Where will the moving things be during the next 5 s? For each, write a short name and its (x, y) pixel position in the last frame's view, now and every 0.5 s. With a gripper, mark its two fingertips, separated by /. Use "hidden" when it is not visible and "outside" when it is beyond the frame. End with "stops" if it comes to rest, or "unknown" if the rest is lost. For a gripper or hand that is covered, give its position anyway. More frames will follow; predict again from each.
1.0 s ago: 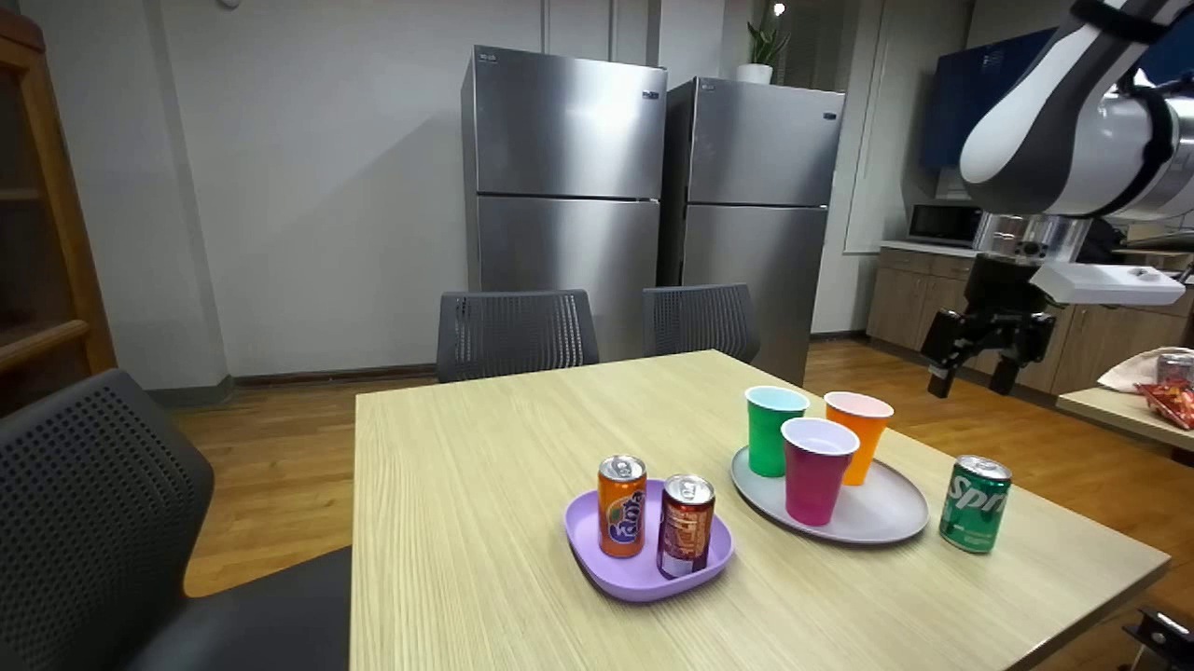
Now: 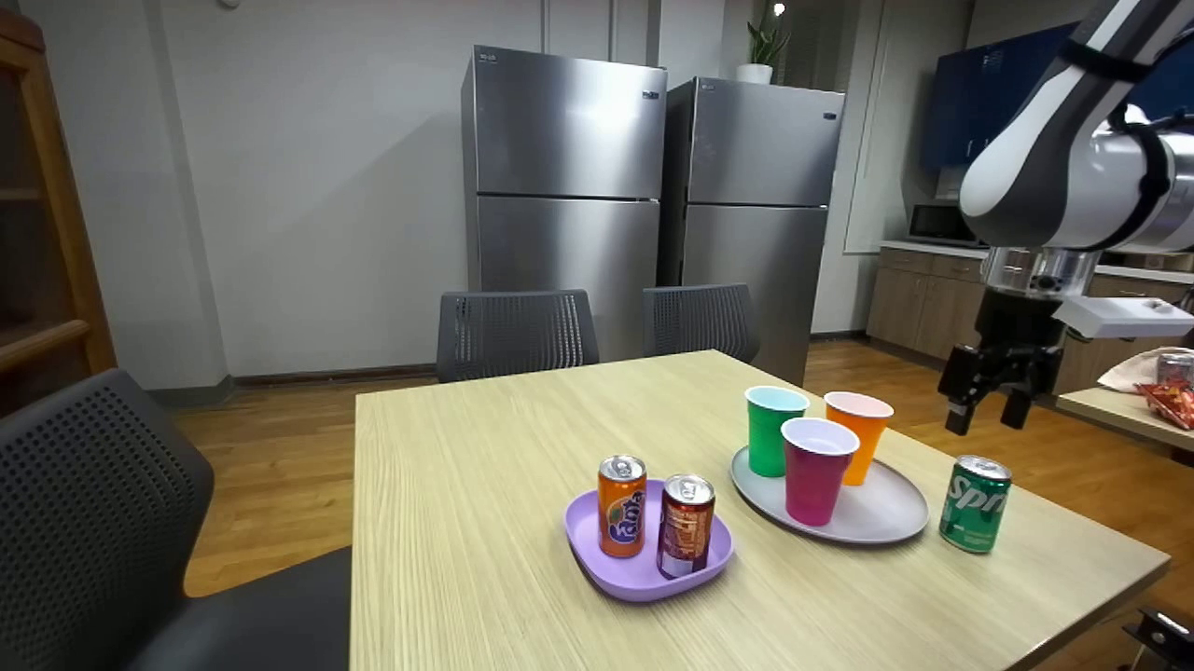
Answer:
green Sprite can: (974, 505) (974, 505) (974, 505) (974, 505) (974, 505) (974, 505) (983, 488) (971, 448) (951, 408) (906, 381) (863, 358)
gripper: (1008, 424)/(961, 432) (1021, 450)/(979, 463) (1016, 468)/(978, 484) (1006, 476)/(968, 492) (997, 476)/(962, 491) (988, 482)/(963, 492) (999, 467)/(974, 476) (996, 430)/(971, 437) (966, 389)/(942, 396) (919, 362)/(896, 368) (877, 338)/(856, 345)

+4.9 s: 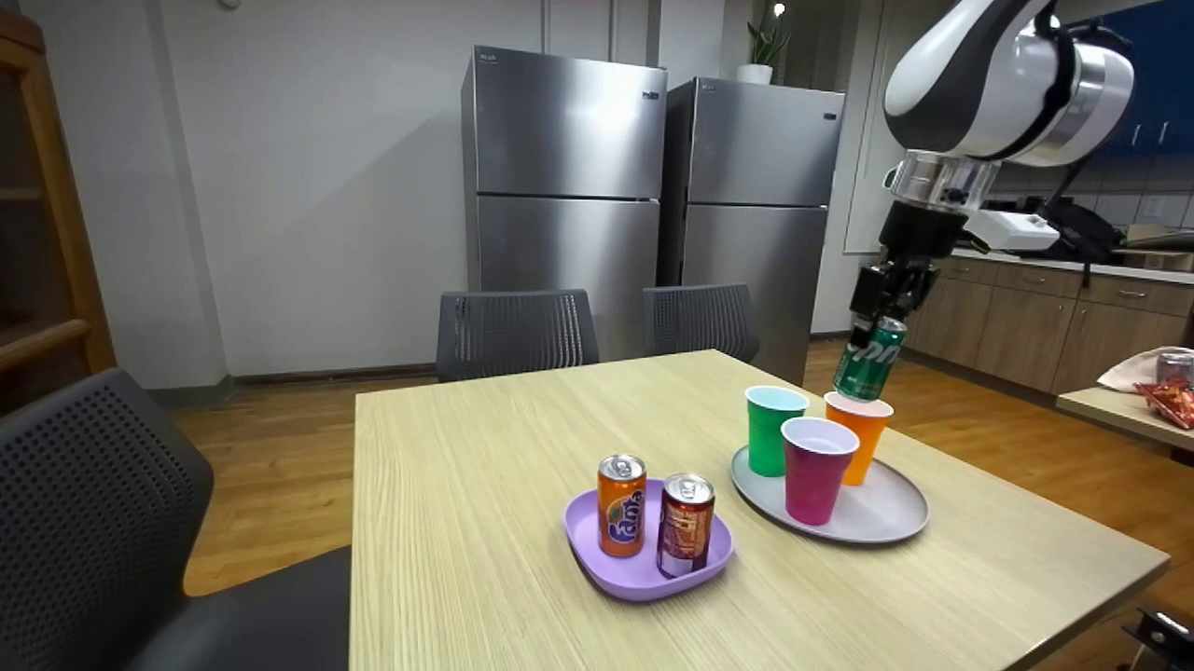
green Sprite can: (869, 358) (820, 357) (774, 359) (742, 385) (711, 415) (687, 442) (676, 465) (670, 477) (667, 481) stops
gripper: (882, 340)/(861, 347) (833, 335)/(813, 342) (785, 339)/(766, 346) (752, 362)/(733, 371) (723, 391)/(704, 401) (693, 420)/(673, 432) (685, 443)/(665, 457) (678, 450)/(657, 465) (678, 460)/(657, 476) (683, 439)/(652, 461) (689, 394)/(657, 412)

